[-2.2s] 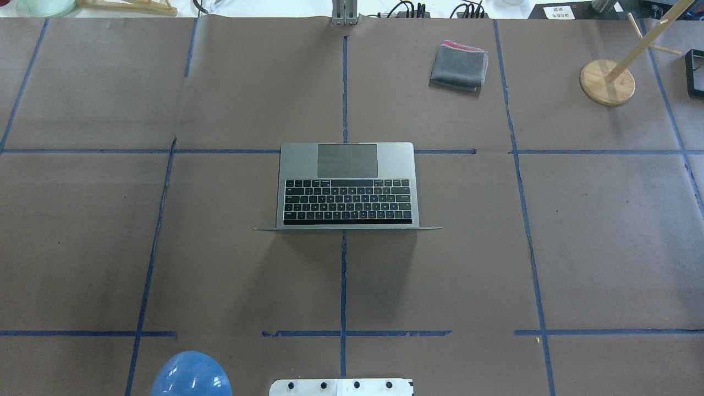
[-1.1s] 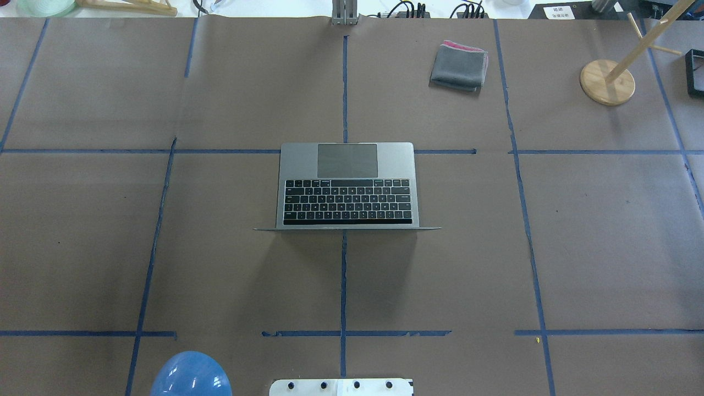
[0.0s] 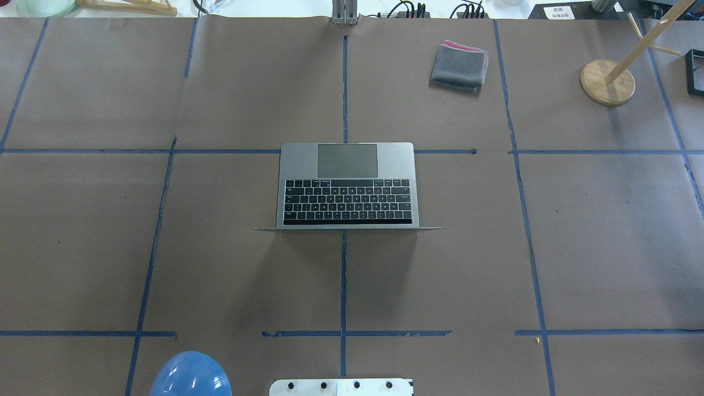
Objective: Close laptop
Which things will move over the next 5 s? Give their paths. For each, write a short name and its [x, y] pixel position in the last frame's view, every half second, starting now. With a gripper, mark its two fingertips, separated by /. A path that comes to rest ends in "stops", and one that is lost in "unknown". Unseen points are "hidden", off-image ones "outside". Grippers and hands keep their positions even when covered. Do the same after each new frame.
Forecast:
robot's left gripper: outside [1, 109]/[51, 97] [130, 155]/[171, 137] [235, 217]/[235, 217] [287, 261]/[287, 261] [307, 267]/[308, 267] [317, 266]/[317, 266] [311, 236]/[312, 236] [310, 201]/[310, 201] [317, 175]/[317, 175] [316, 164]/[317, 164]
robot's right gripper: outside outside [565, 185]/[590, 192] [484, 245]/[484, 245] [428, 280]/[428, 280] [402, 280]/[402, 280] [398, 268]/[398, 268] [389, 241]/[389, 241] [393, 211]/[393, 211] [393, 187]/[393, 187] [395, 169]/[395, 169]

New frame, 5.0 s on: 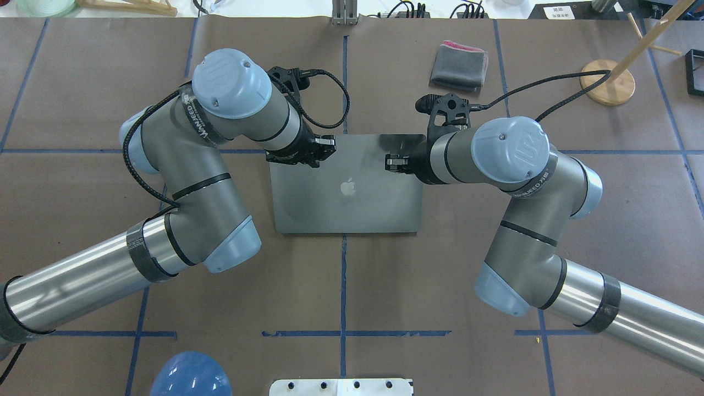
robot's left gripper: [316, 163]/[316, 163] [312, 161]/[312, 161] [308, 162]/[308, 162] [305, 164]/[305, 164] [304, 159]/[304, 159] [259, 136]/[284, 130] [122, 117]/[170, 118] outside outside outside outside
robot's right gripper: [395, 168]/[395, 168] [390, 163]/[390, 163] [387, 157]/[387, 157] [390, 145]/[390, 145] [393, 140]/[393, 140] [414, 126]/[434, 130] [508, 124]/[554, 117] [671, 136]/outside outside outside outside

